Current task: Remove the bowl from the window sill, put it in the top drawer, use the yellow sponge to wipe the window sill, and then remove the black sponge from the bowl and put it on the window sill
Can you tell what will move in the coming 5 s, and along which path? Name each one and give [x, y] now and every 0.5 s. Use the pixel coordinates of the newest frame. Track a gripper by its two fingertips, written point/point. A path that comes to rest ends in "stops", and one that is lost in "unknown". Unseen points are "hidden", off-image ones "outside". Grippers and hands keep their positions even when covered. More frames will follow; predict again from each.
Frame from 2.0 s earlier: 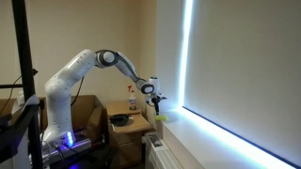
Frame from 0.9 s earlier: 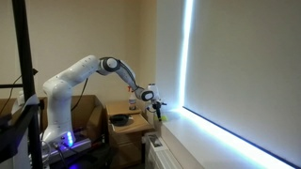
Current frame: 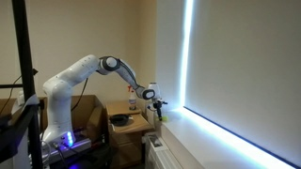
yellow sponge: [161, 118] [157, 115] [157, 114] [160, 117] [169, 120] [176, 123] [177, 124] [174, 123] [163, 117] [161, 116] [168, 120]
gripper: [161, 120]/[161, 119] [154, 117]/[154, 116] [156, 115]/[155, 115] [158, 119]/[157, 118] [168, 121]/[168, 120] [176, 125]/[176, 124] [180, 128]/[180, 127] [174, 124]/[174, 124] [163, 119]/[163, 118] [160, 118]/[159, 117] [166, 121]/[166, 120]

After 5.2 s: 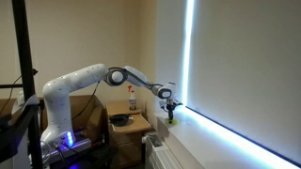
yellow sponge: [171, 122] [171, 122] [171, 122] [169, 122] [165, 119] [164, 117] [163, 116] stops
gripper: [171, 123]/[170, 123] [179, 129]/[179, 128] [176, 127]/[176, 127] [168, 123]/[168, 123] [163, 120]/[163, 119] [162, 117]/[161, 117] [162, 117]/[160, 116] [167, 117]/[164, 114] [166, 117]/[162, 112] [169, 114]/[165, 110] [166, 113]/[160, 111]

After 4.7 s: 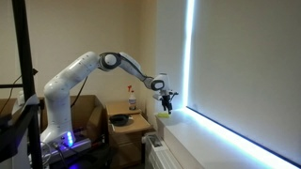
gripper: [170, 114]/[166, 111] [159, 115]/[152, 112] [152, 116]/[145, 112] [136, 119]/[128, 115] [116, 123]/[107, 120] [105, 119]/[95, 117] [108, 116]/[98, 114] [113, 113]/[104, 112] [113, 114]/[104, 112] [112, 116]/[104, 114] [116, 112]/[108, 110]

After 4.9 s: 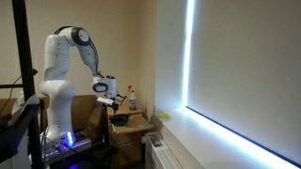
black sponge: [119, 119] [119, 119] [119, 119] [119, 119] [119, 119] [119, 119] [119, 119] [119, 118] [119, 116] [121, 115] [130, 110]
gripper: [115, 113]/[107, 111] [116, 112]/[108, 110] [119, 113]/[111, 110] [118, 119]/[111, 116] [115, 121]/[107, 119] [116, 119]/[108, 117] [117, 122]/[112, 121] [116, 121]/[112, 121] [116, 120]/[112, 119] [119, 117]/[115, 115] [126, 113]/[123, 110]

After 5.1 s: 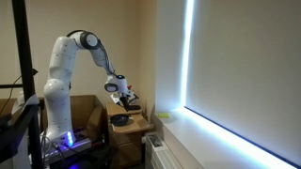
black sponge: [133, 108] [140, 108] [143, 107] [148, 105] [158, 110] [167, 115] [172, 116] [174, 117] [175, 121] stops
gripper: [128, 111]/[126, 109] [134, 111]/[133, 108] [135, 110]/[135, 106] [142, 108]/[142, 104] [161, 106]/[162, 102] [163, 114]/[164, 110] [162, 119]/[164, 115] [166, 121]/[167, 117] [166, 123]/[168, 119] [161, 123]/[165, 119] [166, 110]/[169, 104]

